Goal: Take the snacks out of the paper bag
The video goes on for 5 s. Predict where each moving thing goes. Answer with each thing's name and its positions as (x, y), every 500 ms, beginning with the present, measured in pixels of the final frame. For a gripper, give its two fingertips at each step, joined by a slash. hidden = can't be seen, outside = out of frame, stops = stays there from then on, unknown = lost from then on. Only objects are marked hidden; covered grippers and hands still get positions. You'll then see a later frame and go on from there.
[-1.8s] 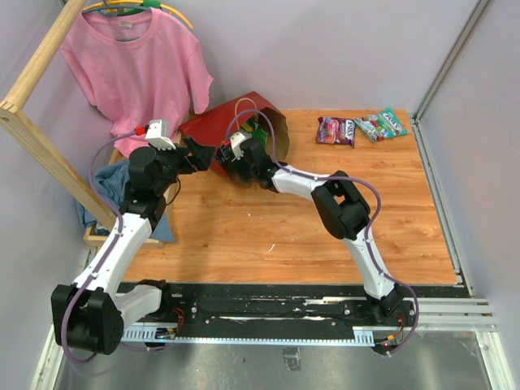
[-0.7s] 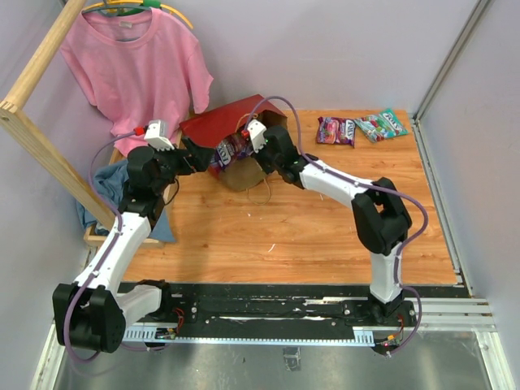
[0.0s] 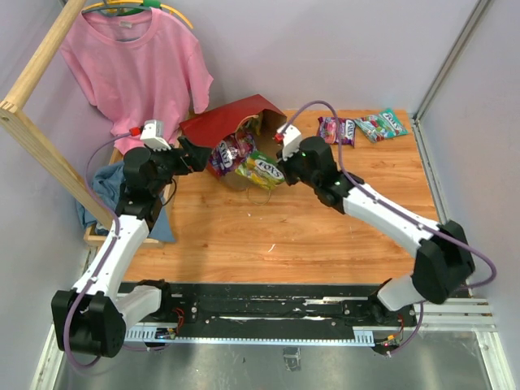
green and yellow candy packet: (260, 170) (336, 164) (328, 168) (331, 191) (334, 197) (344, 197) (356, 195) (368, 194) (383, 185) (391, 169) (395, 163)
robot's right gripper: (278, 165)/(278, 165) (355, 161)/(356, 162) (334, 170)/(334, 170) (341, 178)/(366, 188) (322, 179)/(338, 181) (319, 193)/(330, 195) (333, 186)/(346, 191) (358, 181)/(369, 192) (382, 172)/(387, 184) (394, 157)/(395, 169) (398, 146)/(398, 161)

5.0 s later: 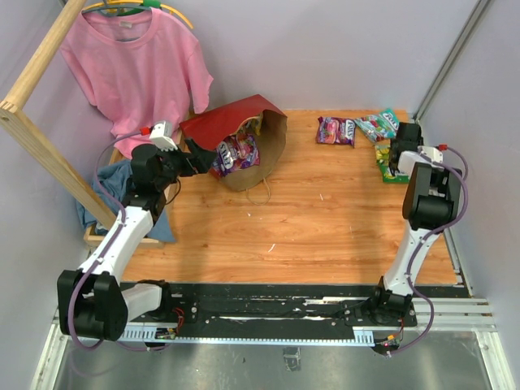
robot's right gripper: (398, 146)/(398, 161) (399, 116)/(403, 142) (290, 159)/(317, 160) (250, 188)/(266, 175) (234, 168)/(253, 164) (235, 145)/(249, 148) (240, 148)/(240, 148) (232, 136)/(249, 138) (238, 141)/(256, 144) (242, 156)/(259, 160) (243, 156)/(259, 161)

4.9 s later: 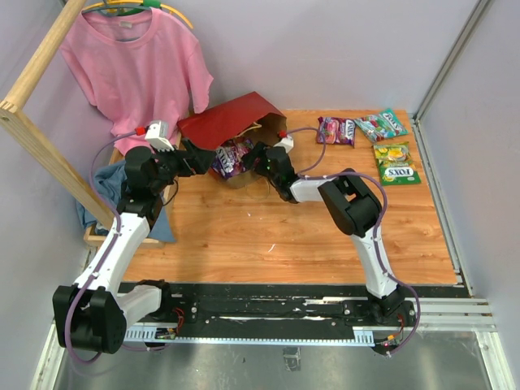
purple candy packet: (233, 158) (233, 159) (233, 160) (234, 161) (235, 163) (239, 169) (271, 185) (318, 191) (339, 191) stops
robot's right gripper: (244, 157)/(259, 162) (245, 144)/(258, 147) (248, 150)/(259, 154) (244, 152)/(251, 154) (246, 157)/(247, 158) (249, 158)/(249, 158) (279, 178)/(280, 178) (347, 181)/(347, 181) (349, 168)/(372, 179) (319, 187)/(346, 190) (326, 195)/(352, 201)

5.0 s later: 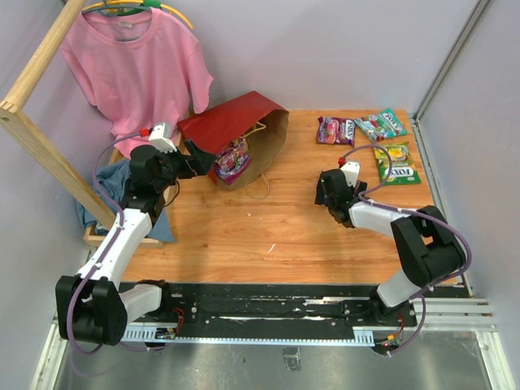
purple candy packet: (340, 189) (336, 170) (336, 164) (338, 164) stops
robot's right gripper: (326, 195)/(352, 201) (322, 181)/(346, 186) (324, 169)/(347, 173) (331, 168)/(354, 174) (334, 155)/(360, 160) (250, 171)/(265, 167) (239, 164)/(251, 163) (246, 172)/(257, 173) (244, 166)/(253, 168) (246, 161)/(253, 163) (250, 165)/(258, 168)

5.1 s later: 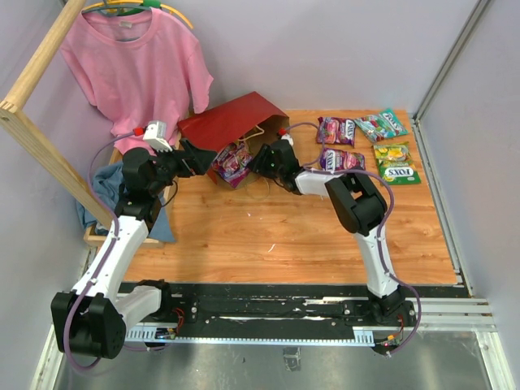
purple candy packet: (231, 163) (232, 164) (233, 166) (236, 167) (281, 203) (313, 204) (325, 204) stops
robot's left gripper: (195, 153)/(215, 152) (195, 153)/(215, 152) (195, 153)/(215, 152) (194, 154)/(215, 153) (194, 156)/(215, 154) (249, 180)/(268, 186) (274, 195)/(297, 200) (289, 196)/(306, 202) (308, 214)/(315, 217) (303, 213)/(319, 222) (252, 198)/(271, 200)
robot's right gripper: (249, 165)/(257, 168) (248, 163)/(255, 166) (251, 163)/(252, 163) (256, 160)/(256, 160) (305, 197)/(305, 197) (340, 203)/(341, 203) (348, 187)/(358, 195) (344, 186)/(353, 192) (332, 212)/(333, 213) (333, 198)/(348, 203) (314, 196)/(332, 195)

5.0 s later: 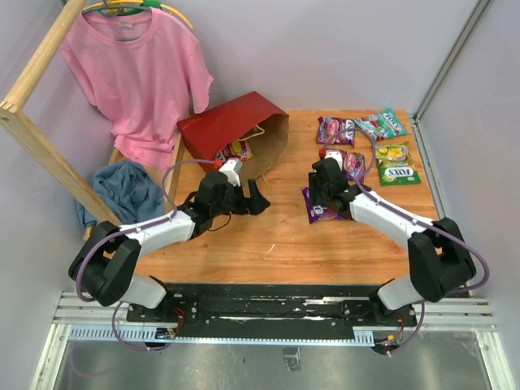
purple candy packet: (327, 204) (339, 202) (365, 210) (386, 222) (402, 223) (404, 215) (406, 212) stops
robot's left gripper: (251, 201)/(270, 203) (239, 196)/(259, 199) (230, 196)/(251, 199) (229, 193)/(251, 196) (233, 192)/(254, 195) (232, 192)/(254, 194) (229, 195)/(251, 197) (228, 195)/(250, 196) (217, 185)/(241, 184) (212, 183)/(235, 182) (209, 184)/(233, 183)
robot's right gripper: (315, 197)/(332, 196) (335, 202)/(350, 204) (363, 210)/(382, 221) (386, 217)/(398, 236) (404, 218)/(407, 237) (404, 209)/(404, 227) (408, 186)/(407, 208) (331, 168)/(350, 186) (254, 171)/(269, 176) (235, 159)/(248, 167) (234, 155)/(243, 162)

